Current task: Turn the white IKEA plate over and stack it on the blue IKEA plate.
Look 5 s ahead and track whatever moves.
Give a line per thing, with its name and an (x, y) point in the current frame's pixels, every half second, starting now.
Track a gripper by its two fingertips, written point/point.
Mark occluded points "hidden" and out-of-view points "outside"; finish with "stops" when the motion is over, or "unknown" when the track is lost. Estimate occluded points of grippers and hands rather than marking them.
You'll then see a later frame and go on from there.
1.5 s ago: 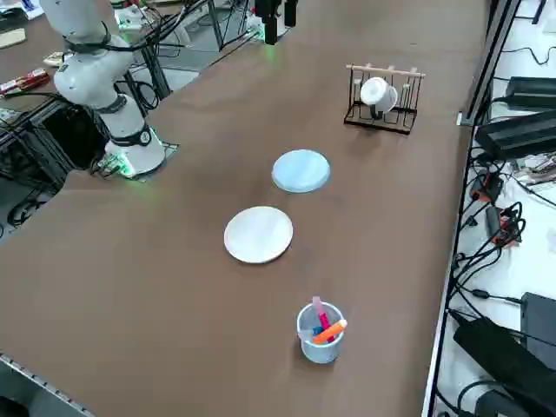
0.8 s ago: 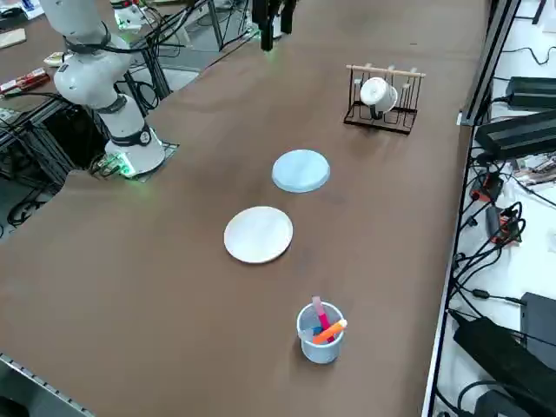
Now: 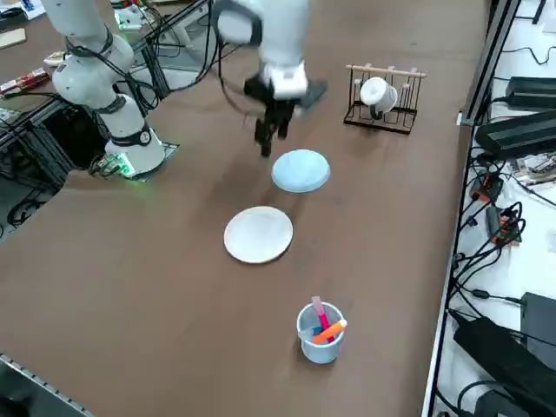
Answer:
white plate: (258, 235) (258, 235) (258, 235) (257, 235) (254, 236) (252, 227) (268, 179) (284, 131) (292, 100) (294, 93) (298, 103)
gripper: (266, 153)/(283, 135) (248, 203)/(265, 183) (253, 214)/(269, 195) (259, 216)/(266, 206) (262, 215)/(264, 212) (265, 199)/(266, 198) (283, 140)/(283, 140) (289, 90)/(289, 89) (286, 56)/(286, 55) (274, 73)/(274, 73) (276, 86)/(275, 86)

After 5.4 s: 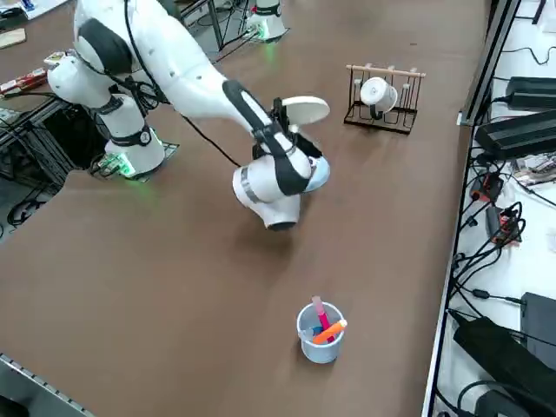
white plate: (301, 110) (304, 127) (303, 140) (304, 148) (306, 156) (307, 162) hidden hidden hidden (306, 166) (306, 168)
gripper: (280, 101)/(280, 100) (284, 119)/(284, 119) (286, 130)/(283, 127) (288, 137)/(279, 129) (291, 150)/(278, 138) (293, 177)/(274, 159) (300, 200)/(276, 179) (305, 195)/(283, 167) (314, 167)/(303, 136) (312, 168)/(315, 143) (301, 175)/(311, 156)

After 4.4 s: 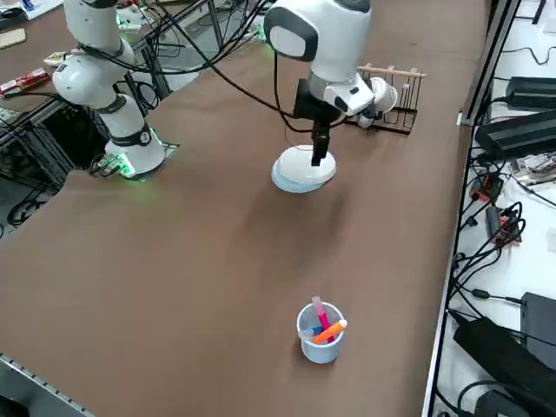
gripper: (315, 164)/(315, 137) (303, 175)/(312, 155) (297, 184)/(308, 164) (291, 190)/(302, 171) (285, 193)/(298, 174) (283, 189)/(296, 170) (287, 145)/(302, 125) (280, 93)/(298, 73) (267, 61)/(287, 42) (250, 63)/(271, 42) (254, 63)/(274, 42)

